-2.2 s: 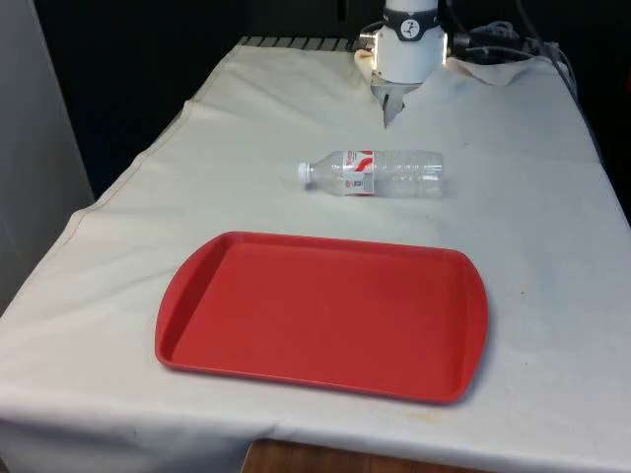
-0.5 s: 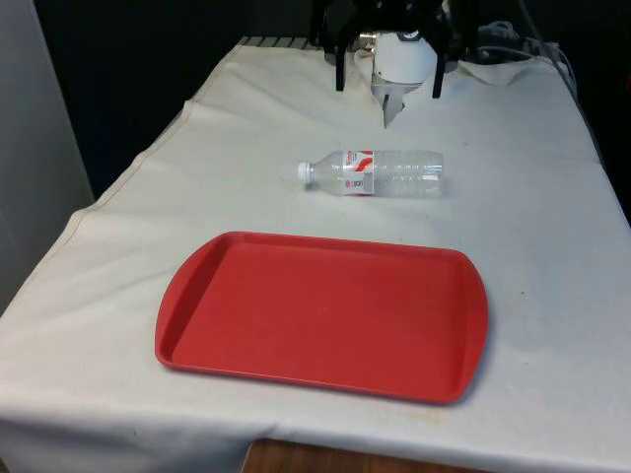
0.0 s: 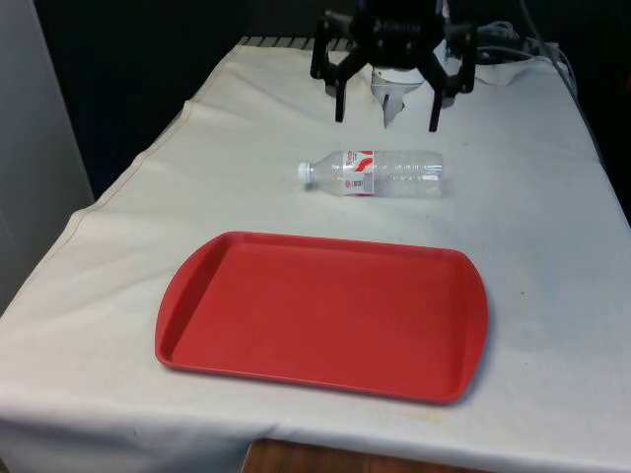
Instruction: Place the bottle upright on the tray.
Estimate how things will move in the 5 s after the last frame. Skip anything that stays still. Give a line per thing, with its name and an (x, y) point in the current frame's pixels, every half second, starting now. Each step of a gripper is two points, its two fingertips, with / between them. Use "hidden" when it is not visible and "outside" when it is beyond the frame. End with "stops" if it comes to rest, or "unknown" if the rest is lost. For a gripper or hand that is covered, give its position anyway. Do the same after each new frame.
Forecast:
black two-finger gripper: (339, 120)/(433, 130) (333, 111)/(427, 123) (327, 84)/(422, 97) (318, 39)/(415, 53) (314, 29)/(409, 44) (313, 54)/(406, 72) (312, 75)/(402, 93) (317, 102)/(404, 120) (325, 119)/(411, 137) (333, 127)/(418, 145) (338, 102)/(420, 119)

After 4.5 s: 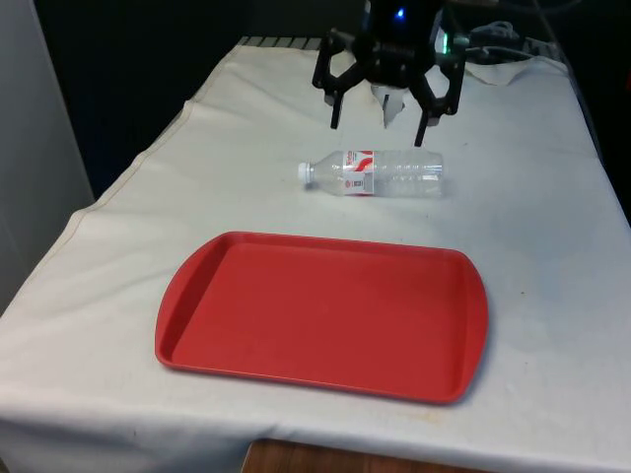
black two-finger gripper: (333, 127)/(418, 145) (338, 102)/(420, 119) (342, 77)/(423, 93) (346, 57)/(425, 71) (351, 40)/(428, 52) (361, 45)/(435, 55) (373, 56)/(443, 65) (382, 74)/(450, 82) (384, 92)/(450, 101) (383, 104)/(447, 114) (380, 108)/(442, 120)

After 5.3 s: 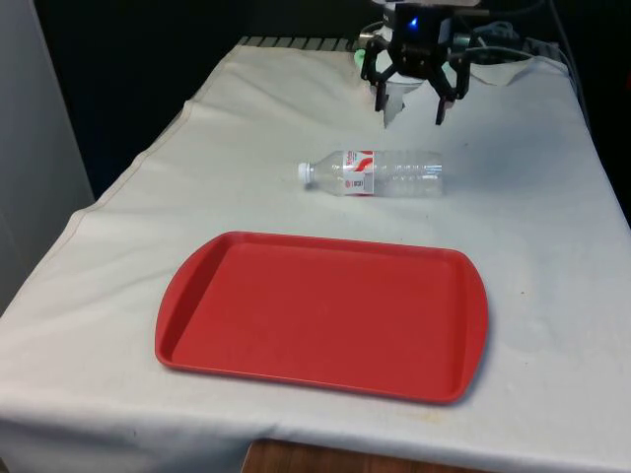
black two-finger gripper: (378, 109)/(439, 123) (372, 109)/(429, 125) (365, 111)/(419, 129) (359, 115)/(409, 134) (355, 117)/(400, 140) (353, 118)/(395, 142) (354, 117)/(393, 143) (355, 117)/(390, 143) (357, 116)/(387, 144) (359, 115)/(384, 144) (361, 114)/(380, 144)

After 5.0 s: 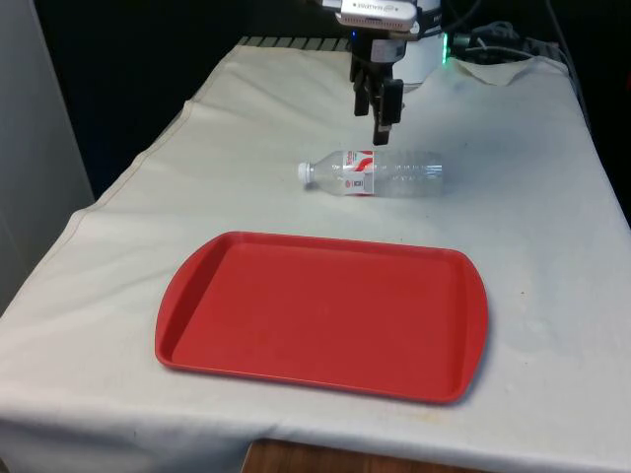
black two-finger gripper: (361, 114)/(380, 144) (363, 114)/(377, 144) (366, 117)/(375, 146) (371, 119)/(376, 148) (376, 122)/(381, 152) (381, 126)/(385, 155) (384, 127)/(385, 157) (385, 128)/(386, 158) (385, 133)/(386, 163) (381, 139)/(382, 169) (372, 142)/(374, 174)

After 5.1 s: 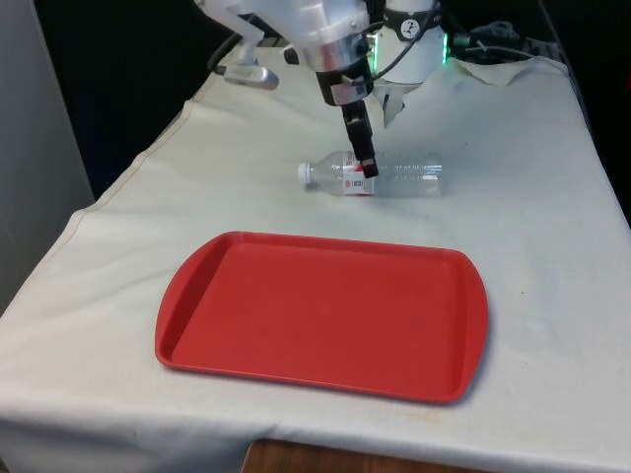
black two-finger gripper: (370, 143)/(372, 175) (367, 144)/(371, 174) (366, 145)/(368, 175) (359, 150)/(357, 182) (359, 154)/(357, 187) (362, 154)/(360, 186) (364, 156)/(363, 189) (366, 160)/(366, 192) (366, 159)/(368, 189) (366, 159)/(369, 185) (366, 156)/(369, 174)

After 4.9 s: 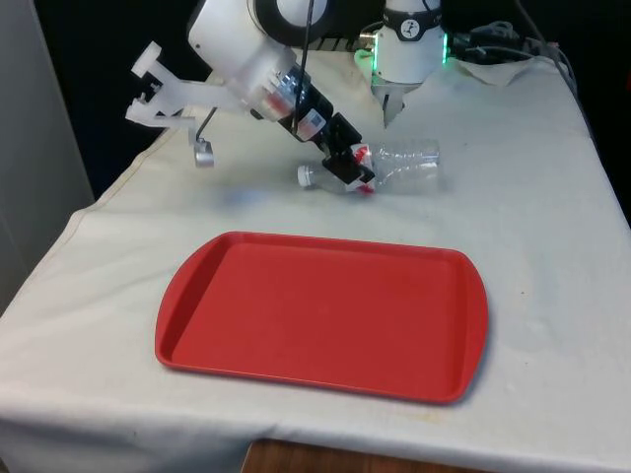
clear plastic bottle: (373, 168) (371, 152) (368, 139) (365, 127) (359, 124) (353, 121) (350, 118) (352, 114) (361, 117) (360, 126) (358, 130)
black two-finger gripper: (367, 159)/(370, 177) (365, 145)/(368, 163) (361, 134)/(364, 151) (358, 122)/(360, 140) (352, 118)/(354, 136) (346, 114)/(347, 133) (342, 111)/(342, 131) (344, 107)/(343, 127) (352, 110)/(351, 131) (352, 118)/(350, 140) (350, 122)/(348, 144)

